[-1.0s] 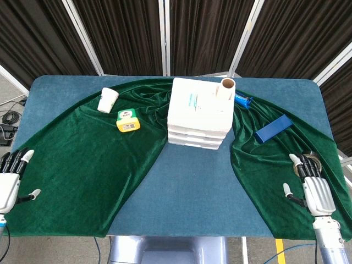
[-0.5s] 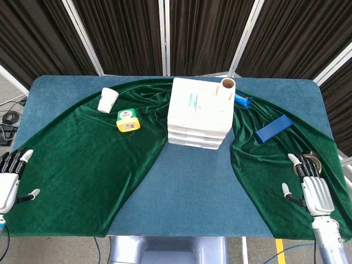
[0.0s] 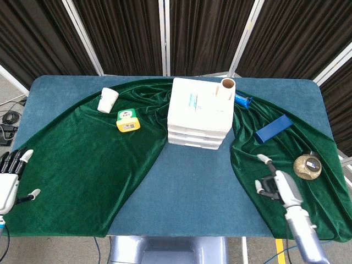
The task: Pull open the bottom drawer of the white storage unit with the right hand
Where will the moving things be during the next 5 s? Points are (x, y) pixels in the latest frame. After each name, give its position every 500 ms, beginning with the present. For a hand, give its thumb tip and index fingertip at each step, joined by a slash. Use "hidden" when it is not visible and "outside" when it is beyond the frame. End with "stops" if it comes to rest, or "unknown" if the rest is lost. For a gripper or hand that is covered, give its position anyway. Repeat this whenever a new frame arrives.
left robot hand: (39, 190)/(32, 150) (37, 190)/(28, 150) (34, 188)/(24, 148) stops
right robot hand: (257, 181)/(259, 155) (212, 171)/(211, 153) (198, 166)/(199, 151) (191, 161)/(191, 147) (188, 156)/(188, 144) (188, 156)/(188, 144) (186, 153)/(186, 143) (187, 157)/(184, 146) (189, 163)/(182, 157) (197, 161)/(192, 150) (207, 157)/(210, 144)

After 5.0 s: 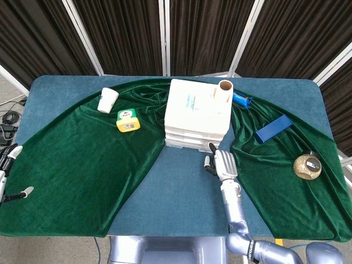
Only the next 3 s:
translucent plastic drawer: (193, 132) (193, 133) (192, 137) (192, 145) (193, 153) stops
right robot hand: (207, 157)/(210, 144) (207, 159)/(210, 146) (206, 161)/(207, 150) (205, 168)/(205, 157) (209, 173)/(208, 160) (224, 171)/(222, 151) (243, 170)/(243, 147)

